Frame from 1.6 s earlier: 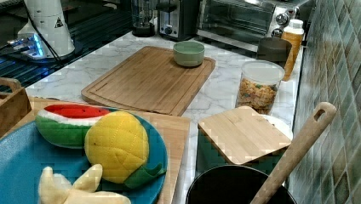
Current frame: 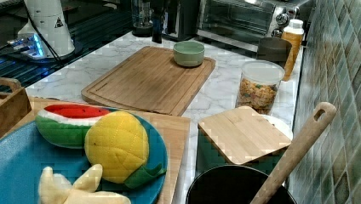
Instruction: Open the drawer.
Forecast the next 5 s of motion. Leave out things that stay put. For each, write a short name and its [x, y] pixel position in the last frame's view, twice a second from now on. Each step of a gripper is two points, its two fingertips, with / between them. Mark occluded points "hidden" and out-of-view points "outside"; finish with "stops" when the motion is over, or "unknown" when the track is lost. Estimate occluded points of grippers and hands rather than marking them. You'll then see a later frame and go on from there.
black robot gripper: [157, 42]/[171, 34] [138, 54]/[154, 44] [119, 65]/[138, 55] [108, 77]/[127, 65] [102, 89]/[121, 75] [103, 94]/[123, 80] [104, 99]/[124, 85] [101, 114]/[121, 101] [101, 119]/[121, 108] [105, 110]/[125, 100] [108, 101]/[129, 91]

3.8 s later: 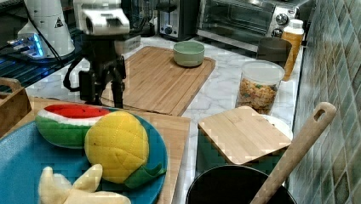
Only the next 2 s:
wooden drawer: hidden hidden [94, 124] [102, 112] [116, 92]
black robot gripper: [99, 123]/[119, 111] [103, 114]/[123, 103] [107, 105]/[127, 95] [115, 88]/[134, 78] [127, 65]/[142, 56]

